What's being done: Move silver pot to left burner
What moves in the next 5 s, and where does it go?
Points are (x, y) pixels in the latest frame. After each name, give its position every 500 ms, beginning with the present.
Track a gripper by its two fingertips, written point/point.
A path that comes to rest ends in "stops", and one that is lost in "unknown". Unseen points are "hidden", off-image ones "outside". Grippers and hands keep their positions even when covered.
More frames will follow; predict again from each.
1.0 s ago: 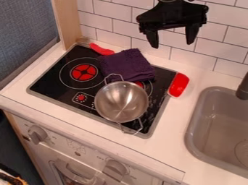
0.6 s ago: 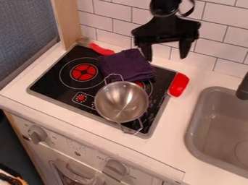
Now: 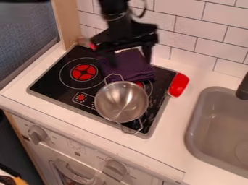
silver pot: (122, 102) (122, 102) (122, 102) (122, 102) (125, 102) (129, 99) (126, 84) (97, 74) (79, 67) (76, 66) (74, 65)
black robot gripper: (114, 67)/(148, 64) (96, 92)/(126, 83) (86, 107)/(117, 101) (87, 110)/(112, 107) (100, 110)/(105, 108) (106, 104)/(110, 102) (102, 88)/(106, 85) (74, 81)/(78, 79) (59, 75)/(63, 73) (51, 73)/(63, 69) (43, 70)/(63, 65)

